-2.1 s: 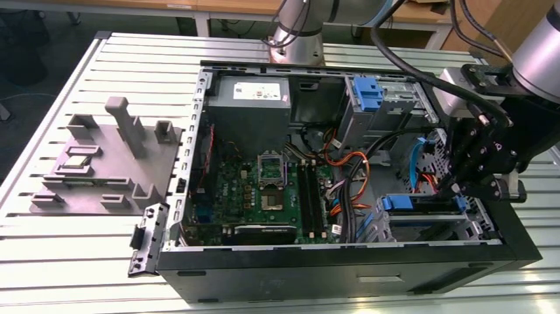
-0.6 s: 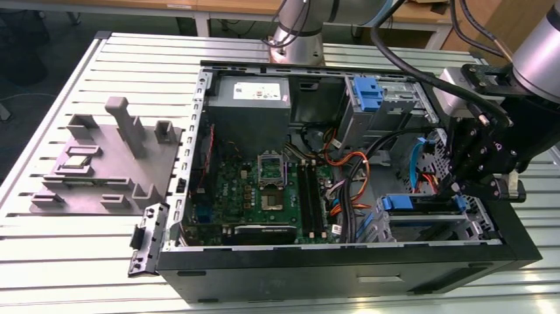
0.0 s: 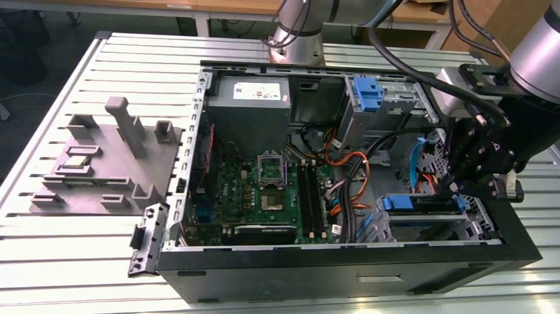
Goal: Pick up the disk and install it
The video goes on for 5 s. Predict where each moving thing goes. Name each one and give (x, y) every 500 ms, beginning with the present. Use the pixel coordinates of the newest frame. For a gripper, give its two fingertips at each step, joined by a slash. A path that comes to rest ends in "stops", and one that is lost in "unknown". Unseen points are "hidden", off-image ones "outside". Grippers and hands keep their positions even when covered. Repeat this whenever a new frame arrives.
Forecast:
gripper: (445, 191)/(445, 191) (440, 191)/(440, 191) (437, 191)/(437, 191) (436, 191)/(436, 191) (437, 189)/(437, 189) (440, 181)/(440, 181) (441, 173)/(441, 173) (437, 165)/(437, 165) (437, 157)/(437, 158) (436, 151)/(437, 151) (435, 145)/(435, 145)

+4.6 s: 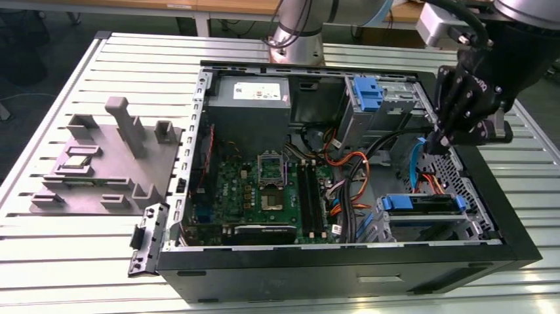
gripper: (436, 150)/(436, 150) (434, 143)/(434, 143) (434, 141)/(434, 141) (434, 140)/(434, 140) (433, 140)/(434, 141) (432, 138)/(434, 142) (432, 138)/(434, 143) (430, 138)/(434, 146) (428, 142)/(432, 150) (428, 147)/(430, 151) (427, 148)/(429, 152)

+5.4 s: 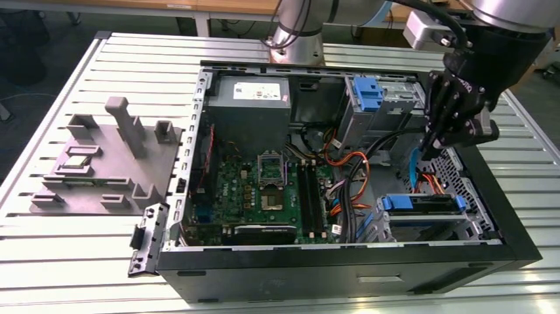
blue SATA cable: (415, 167) (415, 168) (415, 170) (415, 171) (417, 173) (417, 174) stops
gripper: (428, 152)/(430, 155) (428, 156)/(429, 159) (426, 157)/(428, 160) (429, 165)/(430, 169) (430, 173)/(432, 177) (432, 180)/(434, 184) (433, 183)/(434, 187) (432, 184)/(434, 188) (432, 186)/(433, 190) stops

